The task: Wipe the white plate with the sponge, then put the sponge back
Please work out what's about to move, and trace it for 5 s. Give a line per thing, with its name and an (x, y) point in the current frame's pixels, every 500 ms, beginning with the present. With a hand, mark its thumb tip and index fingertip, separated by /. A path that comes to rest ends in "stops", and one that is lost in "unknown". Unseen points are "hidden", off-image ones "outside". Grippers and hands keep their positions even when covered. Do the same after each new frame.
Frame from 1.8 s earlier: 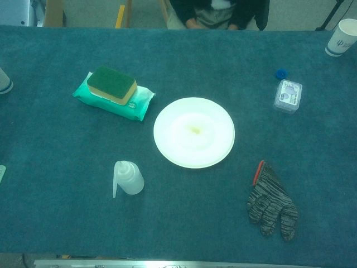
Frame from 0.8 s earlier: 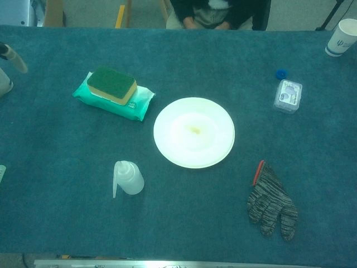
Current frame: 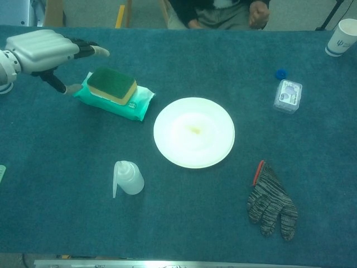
green and yellow sponge: (112, 85) (112, 85) (112, 85) (111, 84) (107, 82) (104, 82) (115, 93) (130, 111) (153, 119) (169, 120) (172, 122)
silver robot hand: (81, 87)/(108, 55) (82, 89)/(107, 61) (85, 91)/(108, 65) (87, 89)/(105, 66) (86, 87)/(99, 66) (84, 92)/(91, 69) (93, 103)/(102, 79) (108, 117)/(120, 93) (131, 124)/(146, 101) (149, 123)/(165, 104) (152, 124)/(168, 106)
human hand on the left: (201, 27)/(201, 32) (196, 27)/(195, 32) (193, 26)/(192, 32) (198, 27)/(197, 32) (201, 28)/(200, 33) (197, 27)/(197, 33) (196, 27)/(196, 33) (198, 27)/(198, 33) (196, 27)/(196, 32) (198, 27)/(198, 32) (201, 28)/(201, 32)
human hand on the right: (251, 21)/(254, 26) (239, 28)/(241, 32) outside outside (236, 31)/(237, 36) outside (218, 21)/(213, 23) outside outside outside outside

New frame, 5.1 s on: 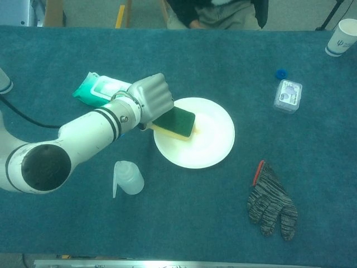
green and yellow sponge: (172, 123) (182, 131) (176, 123) (173, 119) (176, 126) (168, 117) (172, 125) (174, 117) (141, 104) (108, 101) (111, 95)
white plate: (194, 132) (194, 133) (194, 132) (194, 132) (194, 133) (194, 132) (197, 139) (199, 142) stops
silver robot hand: (152, 125)/(168, 107) (162, 132)/(178, 114) (157, 125)/(173, 107) (153, 122)/(170, 104) (156, 128)/(173, 110) (148, 119)/(165, 101) (152, 128)/(169, 109) (153, 120)/(170, 100) (119, 110)/(133, 87) (87, 110)/(98, 84) (91, 104)/(101, 79)

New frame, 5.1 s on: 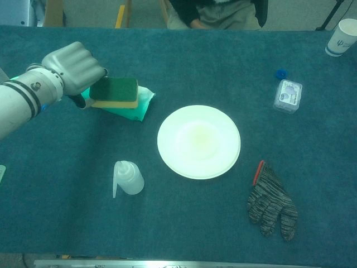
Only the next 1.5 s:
green and yellow sponge: (114, 93) (120, 80) (131, 69) (135, 67)
silver robot hand: (93, 102)/(104, 77) (99, 92)/(108, 65) (82, 71)/(95, 33) outside
human hand on the left: (205, 27)/(205, 32) (200, 26)/(200, 31) (197, 26)/(196, 31) (202, 26)/(201, 30)

